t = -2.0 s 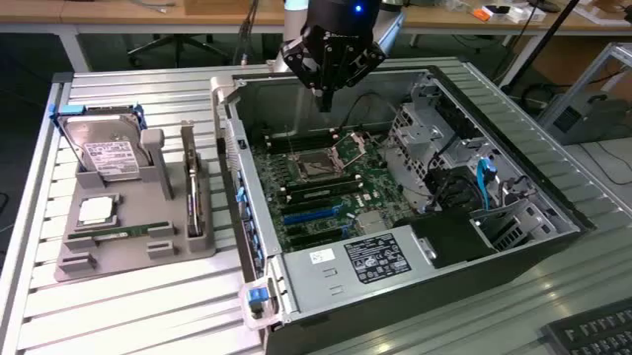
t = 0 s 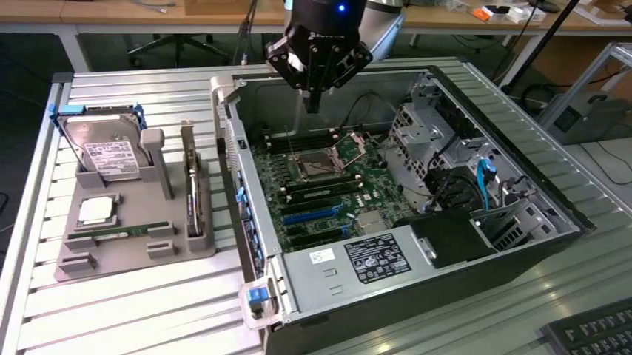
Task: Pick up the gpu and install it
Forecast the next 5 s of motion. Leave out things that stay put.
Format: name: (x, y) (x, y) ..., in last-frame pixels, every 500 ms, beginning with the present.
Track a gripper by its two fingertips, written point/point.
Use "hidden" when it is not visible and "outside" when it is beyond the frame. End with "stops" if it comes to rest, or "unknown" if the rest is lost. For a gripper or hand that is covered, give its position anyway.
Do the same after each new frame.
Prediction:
gripper: (333, 107)/(332, 108) (330, 108)/(329, 108) (328, 108)/(327, 108) (325, 108)/(325, 108) (322, 108)/(322, 108) (320, 109)/(319, 109) (317, 109)/(317, 109) (315, 109)/(314, 109) stops

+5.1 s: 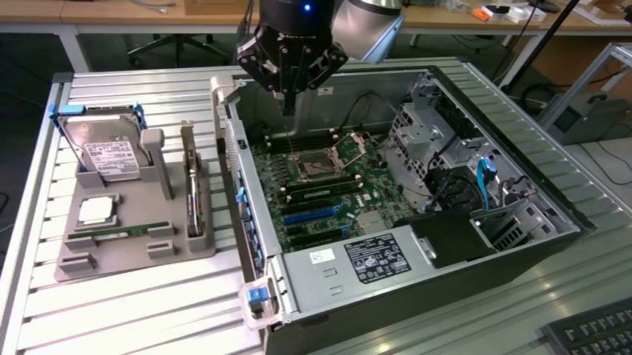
gripper: (310, 109)/(310, 109) (309, 110)/(308, 110) (308, 110)/(307, 110) (307, 110)/(306, 110) (306, 110)/(305, 110) (305, 110)/(304, 110) (302, 110)/(302, 110) (300, 110)/(300, 110) (298, 111)/(298, 111) stops

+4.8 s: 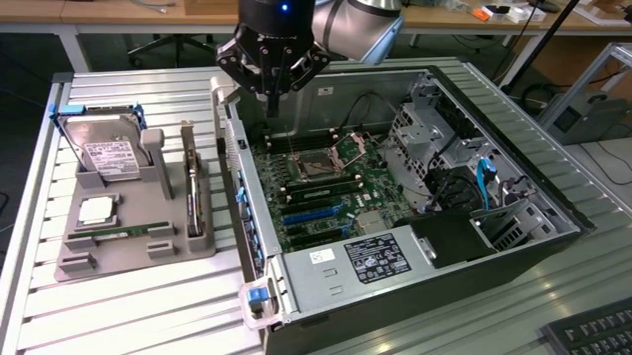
gripper: (296, 111)/(295, 111) (295, 111)/(294, 111) (292, 111)/(292, 111) (290, 111)/(290, 111) (288, 112)/(288, 112) (286, 112)/(286, 112) (284, 112)/(283, 112) (281, 113)/(281, 113) (279, 113)/(279, 113) (277, 113)/(277, 113) (273, 113)/(272, 114)

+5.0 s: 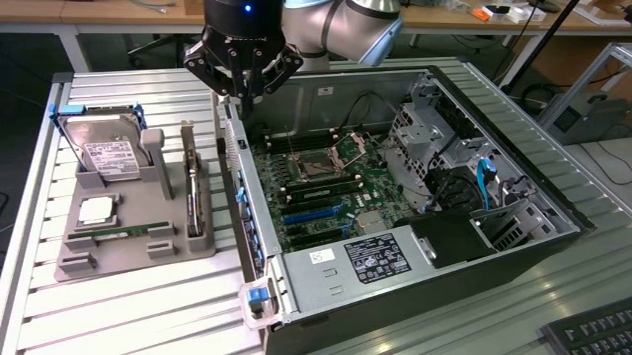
gripper: (273, 113)/(272, 114) (270, 114)/(269, 114) (268, 114)/(267, 114) (265, 114)/(264, 114) (262, 115)/(261, 115) (259, 115)/(259, 115) (256, 115)/(256, 115) (254, 116)/(254, 116) (252, 116)/(251, 116) stops

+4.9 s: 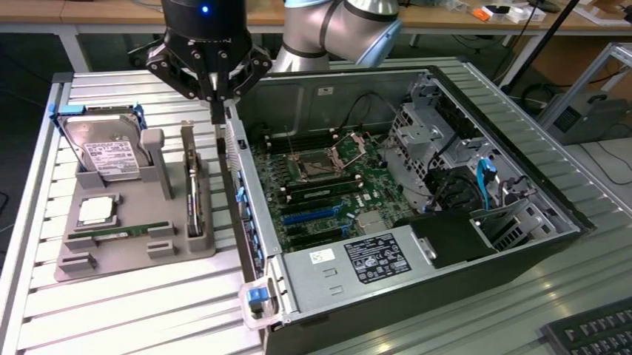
gripper: (248, 116)/(247, 116) (245, 117)/(245, 117) (243, 117)/(243, 117) (241, 117)/(241, 117) (240, 117)/(239, 118) (238, 118)/(237, 118) (236, 118)/(235, 118) (234, 119)/(233, 119) (232, 119)/(231, 119) stops

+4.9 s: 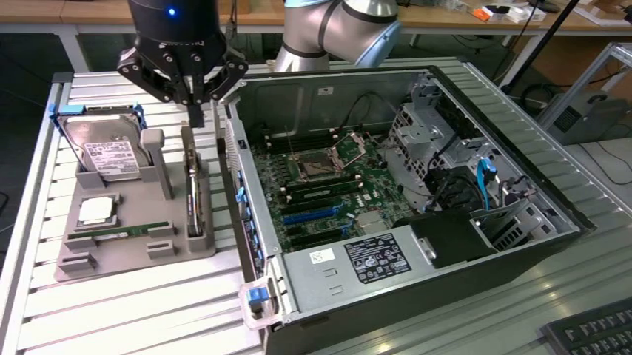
gripper: (228, 119)/(228, 119) (227, 120)/(226, 120) (225, 120)/(225, 120) (224, 120)/(223, 120) (221, 121)/(220, 121) (217, 121)/(216, 121) (213, 122)/(212, 122) stops

